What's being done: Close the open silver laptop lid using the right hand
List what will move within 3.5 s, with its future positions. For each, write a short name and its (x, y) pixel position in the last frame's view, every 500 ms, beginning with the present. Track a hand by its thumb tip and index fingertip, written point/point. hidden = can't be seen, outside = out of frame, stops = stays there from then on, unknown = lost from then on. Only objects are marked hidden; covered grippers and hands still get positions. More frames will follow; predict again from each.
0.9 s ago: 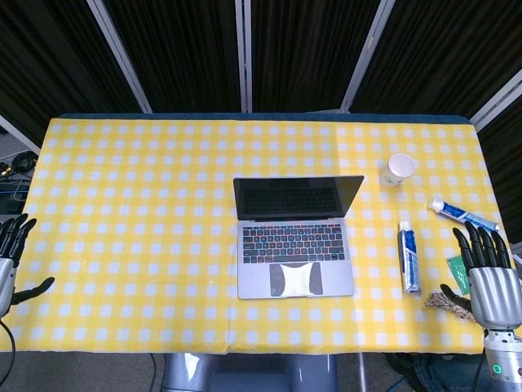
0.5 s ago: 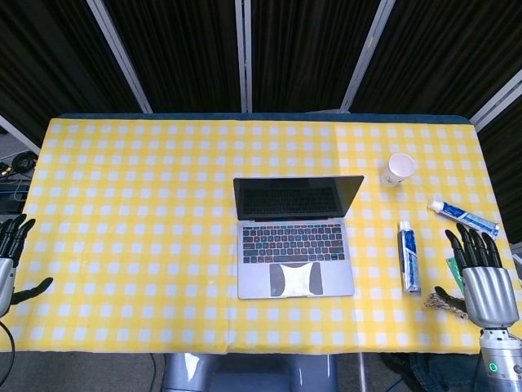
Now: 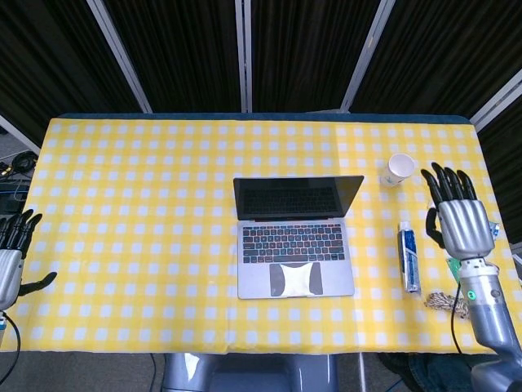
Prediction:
silver laptop: (296, 236) (296, 236) (296, 238) (294, 249) (295, 260) stops
right robot hand: (432, 209)/(422, 170) (363, 179)/(342, 149) (320, 197)/(296, 174) (312, 212)/(287, 188) (307, 236)/(281, 220) (309, 267)/(287, 253) (319, 285)/(296, 273) (324, 293)/(301, 280)

